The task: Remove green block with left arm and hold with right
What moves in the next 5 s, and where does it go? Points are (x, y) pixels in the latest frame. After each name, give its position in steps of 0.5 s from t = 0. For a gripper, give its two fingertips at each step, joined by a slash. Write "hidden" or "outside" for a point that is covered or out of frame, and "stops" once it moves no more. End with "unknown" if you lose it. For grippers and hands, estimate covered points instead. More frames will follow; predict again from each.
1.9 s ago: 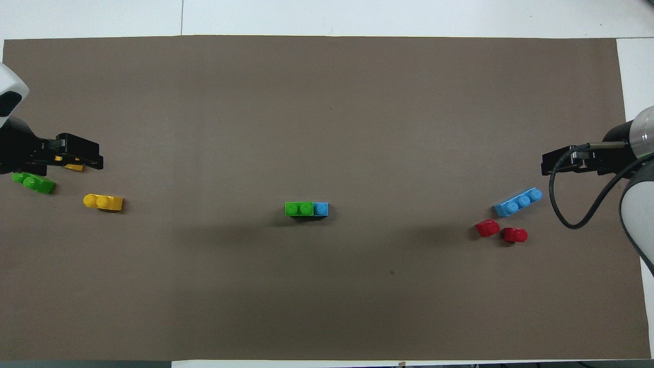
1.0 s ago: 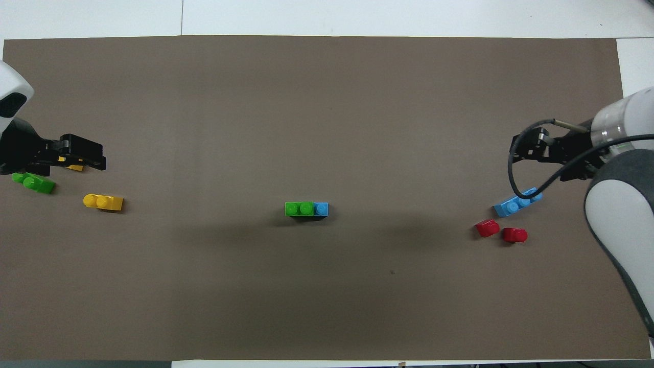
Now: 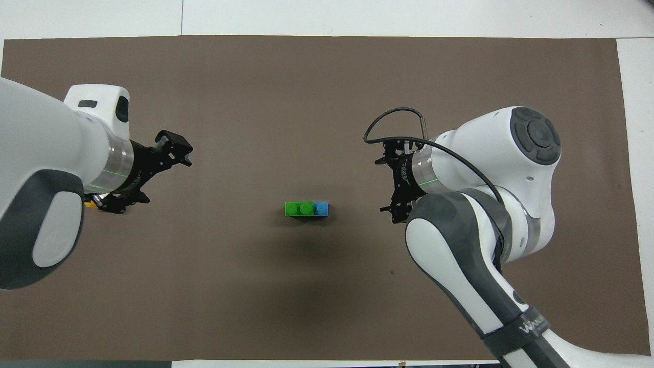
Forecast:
robot's left gripper: (185, 161)/(147, 195) (232, 177)/(218, 224) (266, 185)/(267, 229) (282, 184)/(288, 224) (283, 188)/(290, 227) (284, 183)/(292, 221) (285, 183)/(293, 221) (285, 184)/(292, 219) (286, 192)/(290, 214) (290, 197)/(292, 211) (285, 193)/(287, 208)
robot's right gripper: (383, 207)/(378, 165) (350, 221)/(346, 180) (336, 229)/(333, 191) (330, 227)/(328, 191) (327, 224)/(326, 189) (325, 219)/(324, 193) (323, 212)/(323, 199) stops

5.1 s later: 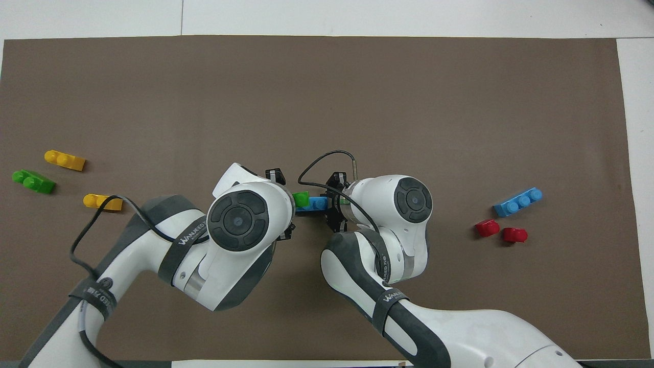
green block: (293, 199) (252, 192) (165, 171) (127, 172) (121, 164) (124, 149) (124, 143) stops
long blue block: (309, 204) (341, 171) (440, 156) (465, 170) (474, 175) (476, 175) (476, 179) stops
robot's left gripper: (282, 193)/(285, 207) (243, 183)/(245, 199) (150, 158)/(149, 174) (112, 160)/(106, 174) (118, 152)/(112, 164) (118, 138)/(112, 150) (117, 130)/(112, 142) (119, 117)/(105, 149) (113, 109)/(92, 139) (97, 116)/(64, 142) (86, 142)/(37, 155)
robot's right gripper: (323, 209)/(323, 196) (360, 174)/(359, 160) (460, 157)/(456, 144) (484, 171)/(479, 158) (485, 177)/(481, 165) (487, 176)/(483, 163) (487, 180)/(481, 161) (501, 175)/(488, 139) (529, 164)/(501, 130) (585, 163)/(537, 149) (600, 159)/(548, 153)

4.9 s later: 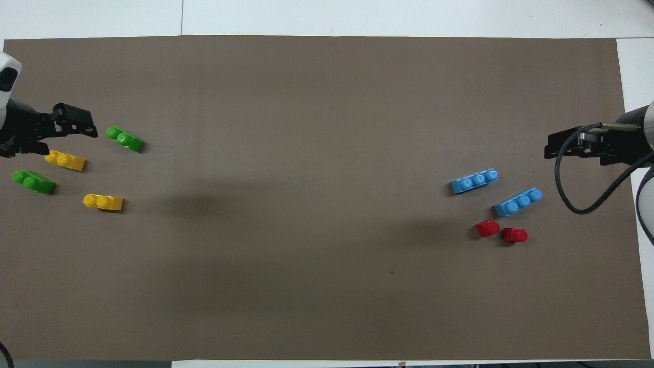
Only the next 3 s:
robot's left gripper: (91, 131)/(45, 148) (85, 161)/(32, 168) (82, 167)/(28, 172) stops

